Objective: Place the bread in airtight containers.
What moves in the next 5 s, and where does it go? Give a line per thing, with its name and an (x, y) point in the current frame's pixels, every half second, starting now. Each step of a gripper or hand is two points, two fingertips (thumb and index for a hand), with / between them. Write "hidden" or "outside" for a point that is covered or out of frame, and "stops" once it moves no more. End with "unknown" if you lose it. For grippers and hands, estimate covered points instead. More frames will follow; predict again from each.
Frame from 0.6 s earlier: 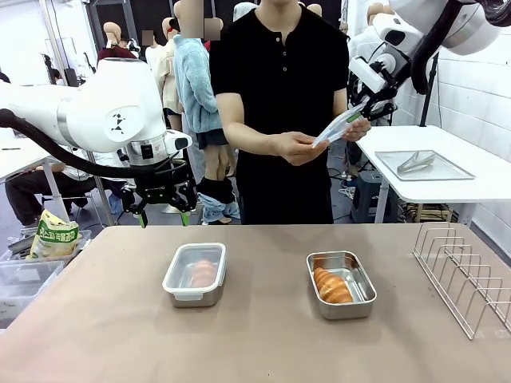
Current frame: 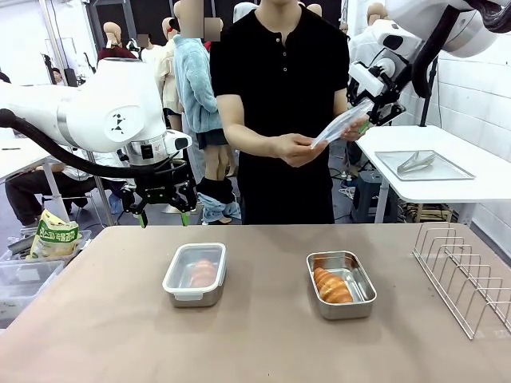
clear plastic container lid: (343, 124) (341, 124) (340, 124) (339, 124) (339, 176) (340, 229) (341, 273) stops
hand on the left: (317, 141)/(327, 144) (315, 142)/(324, 144) (313, 143)/(322, 145) (311, 144)/(319, 146) (312, 190)/(314, 198) (314, 236)/(308, 250) (316, 275)/(304, 293) (318, 280)/(305, 299) (336, 287)/(335, 308) (294, 242)/(294, 253) (232, 216)/(227, 222)
hand on the right: (354, 123)/(343, 134) (351, 124)/(340, 135) (348, 124)/(337, 135) (345, 125)/(335, 136) (349, 172)/(349, 182) (352, 219)/(363, 229) (355, 258)/(376, 268) (352, 263)/(376, 274) (340, 256)/(352, 269) (331, 226)/(335, 234) (329, 217)/(333, 219)
robot's right gripper: (346, 120)/(359, 132) (343, 110)/(367, 133) stops

